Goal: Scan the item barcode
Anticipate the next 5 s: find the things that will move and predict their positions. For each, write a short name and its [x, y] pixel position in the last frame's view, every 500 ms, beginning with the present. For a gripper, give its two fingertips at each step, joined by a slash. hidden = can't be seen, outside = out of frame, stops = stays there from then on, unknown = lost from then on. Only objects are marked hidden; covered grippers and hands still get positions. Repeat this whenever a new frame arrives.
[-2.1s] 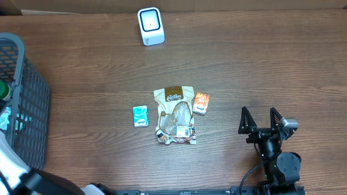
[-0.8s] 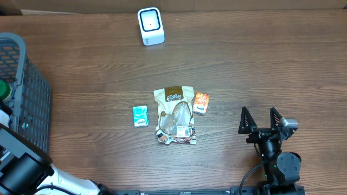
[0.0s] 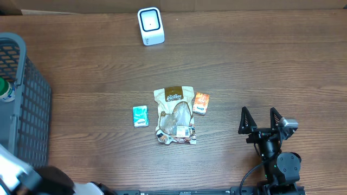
teal wrapped snack packet: hidden [55, 56] [122, 89] [125, 104] [128, 108] [130, 112] stops
small teal tissue pack: [140, 116] [140, 116] [140, 116] [142, 116] [147, 116] [151, 116] stops
robot's left gripper: outside [66, 58]/[67, 57] [123, 98]/[124, 97] [122, 108]/[122, 108] [126, 115]/[126, 115] [117, 121]/[142, 116] [107, 66]/[138, 63] [23, 55]/[57, 36] outside outside outside

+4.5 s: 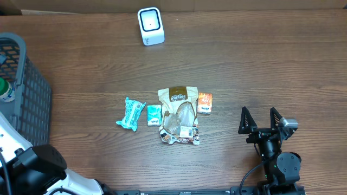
robot's left gripper: outside outside outside outside/[6, 75] outside/[2, 73] outside/[5, 75] outside/[8, 80] outside/[11, 79] outside/[6, 83] outside/[13, 89] outside/[7, 86]

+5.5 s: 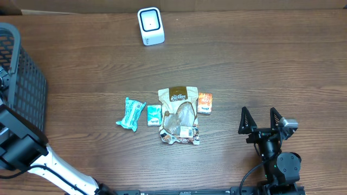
green-lidded jar: hidden hidden [1, 107] [1, 107] [1, 104] [1, 99] [1, 95] [1, 95] [1, 95] hidden hidden
robot's left gripper: outside/[4, 83] outside/[2, 81] outside outside outside outside outside outside outside outside/[1, 87] outside

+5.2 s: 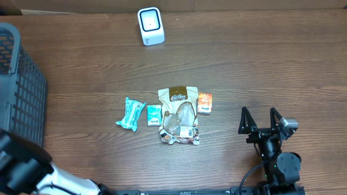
green-lidded jar: hidden hidden [80, 60] [110, 63] [115, 59] [113, 59] [112, 61] hidden hidden hidden hidden
robot's left gripper: outside outside [75, 61]/[91, 54] [98, 67]/[113, 63] [91, 38]/[111, 35] [105, 53]/[122, 54] [102, 45]/[121, 49] [100, 52]/[120, 53] [107, 59]/[124, 59] [111, 67]/[122, 66] [118, 79]/[128, 79]

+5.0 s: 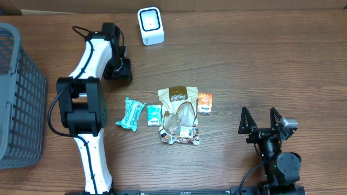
green-lidded jar: hidden [112, 52] [112, 52] [112, 53] [114, 58] [119, 69] [131, 81] [147, 89] [162, 94] [166, 96] [169, 98]
beige and brown Pantree pouch: [179, 115] [179, 115] [179, 115] [179, 115] [179, 115] [179, 115] [179, 115] [182, 119] [187, 125] [189, 128] [192, 131]
small orange tissue pack: [204, 103] [204, 103] [204, 103] [204, 103] [204, 103] [204, 103] [204, 103] [207, 104] [212, 106] stops
robot's left gripper: [118, 79]/[128, 79] [100, 34]/[122, 33] [85, 36]/[109, 30] [87, 44]/[109, 38] [98, 49]/[116, 43] [105, 63]/[122, 59] [120, 77]/[137, 75] [142, 83]/[159, 84] [153, 86]/[170, 89] [155, 87]/[172, 90] [164, 89]/[180, 92]

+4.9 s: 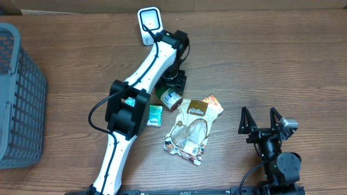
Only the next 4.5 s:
robot's left gripper: [161, 90]/[178, 92] [165, 71]/[184, 74] [99, 37]/[129, 33] [32, 58]/[72, 43] [31, 62]/[71, 46] stops
robot's right gripper: [244, 111]/[270, 111] [244, 111]/[270, 111] [244, 111]/[270, 111] [244, 111]/[270, 111] [244, 111]/[270, 111] [243, 112]/[268, 111] [229, 117]/[253, 110] [221, 92]/[245, 87] [215, 92]/[235, 93] [211, 118]/[227, 123]

